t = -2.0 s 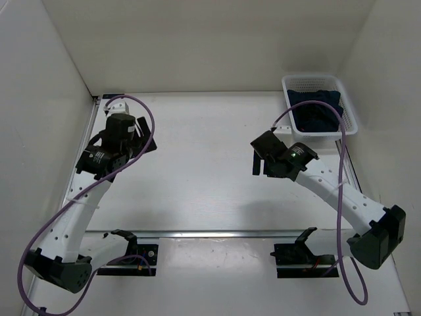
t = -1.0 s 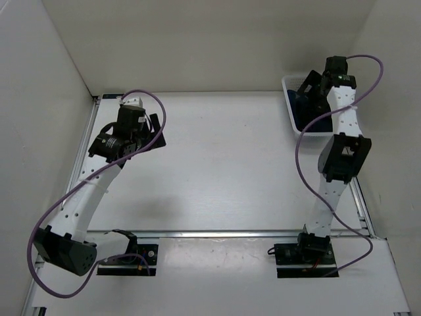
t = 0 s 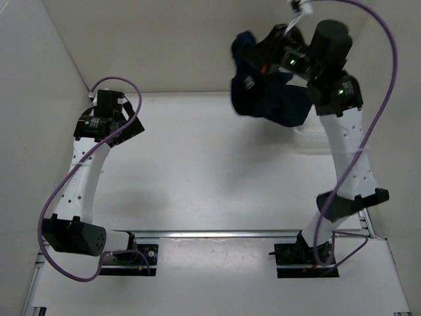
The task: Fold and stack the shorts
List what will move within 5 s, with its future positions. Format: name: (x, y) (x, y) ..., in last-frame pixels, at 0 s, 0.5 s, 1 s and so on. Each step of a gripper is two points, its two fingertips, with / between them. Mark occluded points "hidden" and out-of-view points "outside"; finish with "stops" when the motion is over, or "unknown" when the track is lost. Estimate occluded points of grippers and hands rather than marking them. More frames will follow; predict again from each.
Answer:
navy blue shorts: (266, 89) (182, 175) (181, 177) (180, 173) (193, 124) (215, 163) (219, 169) (220, 171) (222, 171) (222, 166) (227, 104)
robot's left gripper: (116, 142)/(138, 131) (117, 151)/(136, 139) (130, 187)/(146, 174) (144, 179)/(144, 179) (145, 97)/(145, 97) (156, 177)/(163, 172) (148, 181)/(164, 170) (158, 182)/(162, 179) (160, 179)/(160, 179) (160, 175)/(160, 175) (138, 74)/(138, 74)
robot's right gripper: (242, 52)/(242, 52) (209, 185)/(220, 179) (203, 190)/(220, 190) (199, 170)/(199, 170) (232, 90)/(232, 90) (268, 176)/(286, 177) (261, 194)/(273, 206) (258, 197)/(270, 211) (257, 200)/(266, 216) (263, 202)/(263, 202) (292, 76)/(292, 76)

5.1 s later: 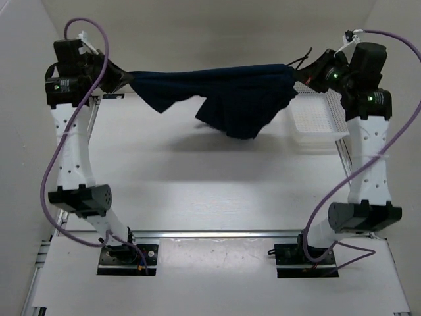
navy blue shorts: (228, 95) (235, 157) (232, 164) (226, 176) (214, 172) (229, 158) (230, 157) (230, 157) (230, 157) (224, 152) (208, 143)
robot's left gripper: (133, 77)/(133, 77) (147, 174)/(147, 174) (142, 185)/(142, 185) (133, 187)/(133, 187) (155, 133)/(155, 133) (175, 120)/(192, 112) (161, 153)/(180, 146) (174, 131)/(191, 124) (192, 132)/(208, 124) (199, 128)/(199, 128) (174, 97)/(174, 97)
robot's right gripper: (294, 74)/(294, 74) (281, 186)/(281, 186) (284, 198)/(284, 198) (286, 209)/(286, 209) (292, 199)/(292, 199) (294, 155)/(309, 169) (290, 177)/(306, 192) (290, 160)/(302, 171) (276, 150)/(288, 163) (281, 158)/(281, 158) (290, 131)/(290, 131)

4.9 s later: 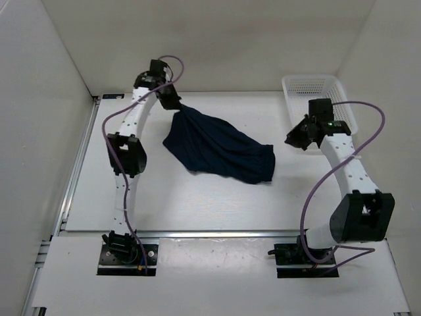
navy blue shorts: (216, 146) (176, 130) (175, 134) (179, 132) (200, 148) (219, 165) (219, 165) (220, 165) (219, 160) (214, 140) (214, 163)
robot's left gripper: (181, 108)/(181, 108) (163, 100)/(163, 100) (143, 114)/(143, 114) (139, 117)/(139, 117) (133, 137)/(146, 127) (144, 168)/(157, 160) (163, 155)/(169, 152) (165, 152)/(165, 152) (164, 127)/(164, 127) (141, 111)/(141, 111) (138, 177)/(150, 170)
robot's right gripper: (287, 141)/(287, 141) (247, 133)/(256, 137) (200, 119)/(218, 123) (213, 127)/(213, 127) (251, 135)/(254, 135) (272, 171)/(286, 176) (259, 167)/(274, 173) (267, 169)/(283, 173) (270, 145)/(270, 145) (271, 124)/(271, 124) (280, 181)/(293, 187)

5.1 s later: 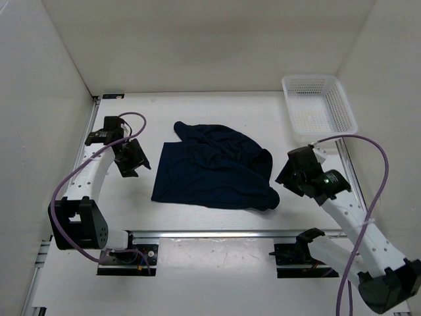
navy blue shorts: (214, 170) (214, 170) (215, 166) (218, 140) (222, 124) (219, 177) (217, 179) (217, 179) (215, 179) (208, 178) (207, 177)
robot's left gripper: (138, 175)/(150, 168) (150, 201)/(167, 190) (161, 194)/(161, 194) (152, 127)/(152, 127) (142, 111)/(142, 111) (137, 175)/(150, 162) (181, 131)/(184, 130) (198, 142)/(210, 138) (202, 142)/(202, 142) (163, 151)/(166, 150) (157, 133)/(168, 128)
robot's right gripper: (279, 179)/(290, 185) (266, 197)/(273, 211) (269, 202)/(270, 206) (276, 132)/(276, 132) (285, 127)/(285, 127) (289, 181)/(298, 187) (280, 156)/(284, 158) (272, 152)/(286, 156) (275, 158)/(275, 158) (263, 151)/(263, 151) (263, 147)/(263, 147)

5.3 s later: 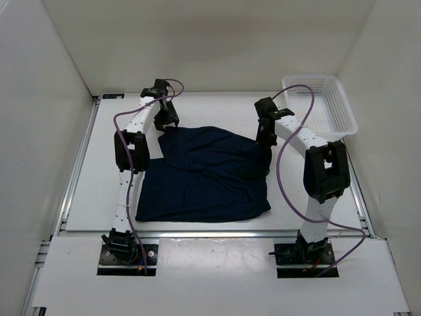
navy blue shorts: (206, 177) (204, 169) (199, 165) (199, 162) (198, 162) (198, 162) (198, 162) (200, 162) (206, 159) stops
robot's left gripper: (165, 131)/(175, 127) (166, 113)/(166, 113) (137, 107)/(137, 107) (140, 97)/(140, 97) (134, 117)/(149, 107) (136, 181)/(149, 171) (149, 202)/(160, 191) (156, 216)/(165, 207) (161, 200)/(167, 196) (146, 186)/(160, 177) (148, 211)/(161, 202)
robot's right gripper: (263, 147)/(263, 147) (264, 144)/(264, 144) (269, 133)/(269, 133) (264, 127)/(264, 127) (258, 118)/(271, 121) (256, 171)/(271, 176) (257, 177)/(258, 178) (261, 179)/(261, 179) (265, 184)/(265, 184) (267, 187)/(267, 187) (268, 188)/(268, 188)

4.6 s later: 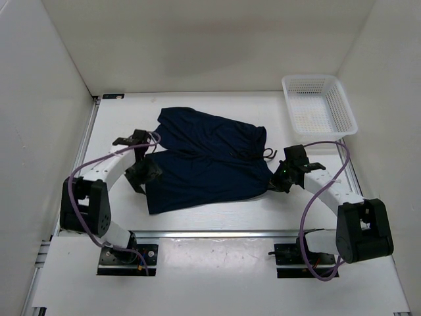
navy blue shorts: (207, 161) (207, 161) (211, 159) (212, 154) (214, 138) (217, 137) (217, 137) (219, 136) (213, 160) (212, 181) (211, 183)
robot's left gripper: (146, 193)/(159, 184) (150, 211)/(161, 202) (155, 193)/(155, 193) (148, 152)/(148, 152) (165, 105)/(165, 105) (151, 112)/(164, 100) (159, 145)/(175, 135) (171, 140)/(171, 140) (155, 159)/(155, 159) (140, 187)/(153, 178) (130, 164)/(143, 154)
robot's right gripper: (267, 187)/(267, 187) (268, 188)/(268, 188) (270, 189)/(270, 189) (277, 186)/(277, 186) (275, 143)/(275, 143) (269, 116)/(284, 125) (264, 147)/(279, 158) (264, 146)/(265, 147) (268, 164)/(268, 164) (272, 192)/(287, 199) (275, 177)/(275, 177)

